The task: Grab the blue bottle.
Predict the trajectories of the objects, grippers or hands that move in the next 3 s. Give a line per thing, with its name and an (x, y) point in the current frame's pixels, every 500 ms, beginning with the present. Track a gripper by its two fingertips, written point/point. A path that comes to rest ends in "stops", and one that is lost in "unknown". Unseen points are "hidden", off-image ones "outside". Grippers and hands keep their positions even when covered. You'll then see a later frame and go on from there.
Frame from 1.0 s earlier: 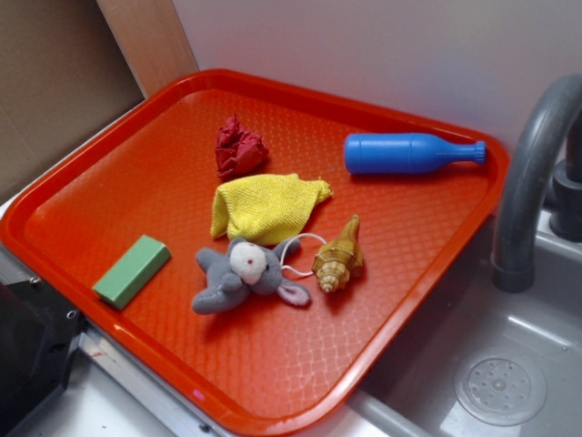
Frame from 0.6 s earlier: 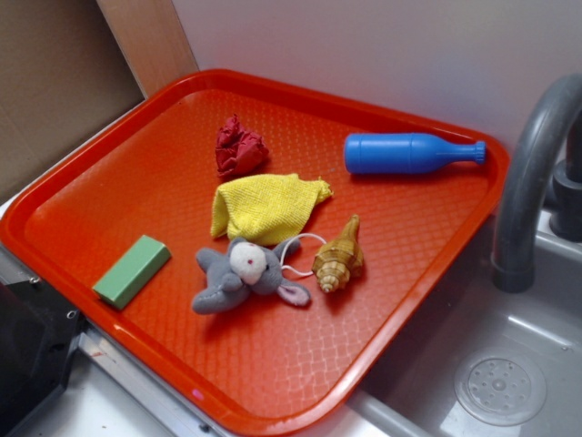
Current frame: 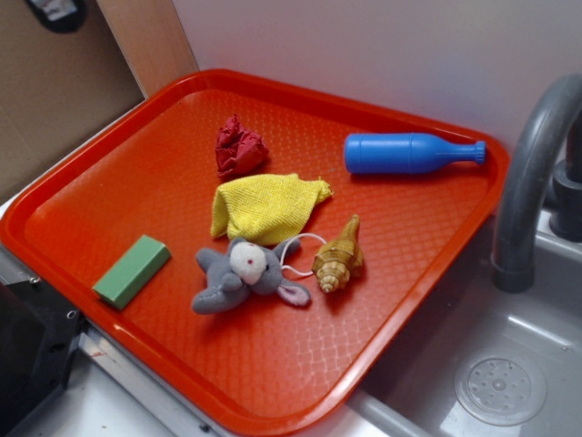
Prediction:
blue plastic bottle: (406, 153) (406, 153) (406, 153) (406, 151) (407, 150) (399, 154) (305, 111)
black robot gripper: (69, 31)/(60, 4) (191, 54)/(184, 10) (296, 132)/(289, 65) (350, 183)/(346, 116) (375, 189)/(370, 130) (375, 200)/(370, 140) (291, 159)/(280, 98)

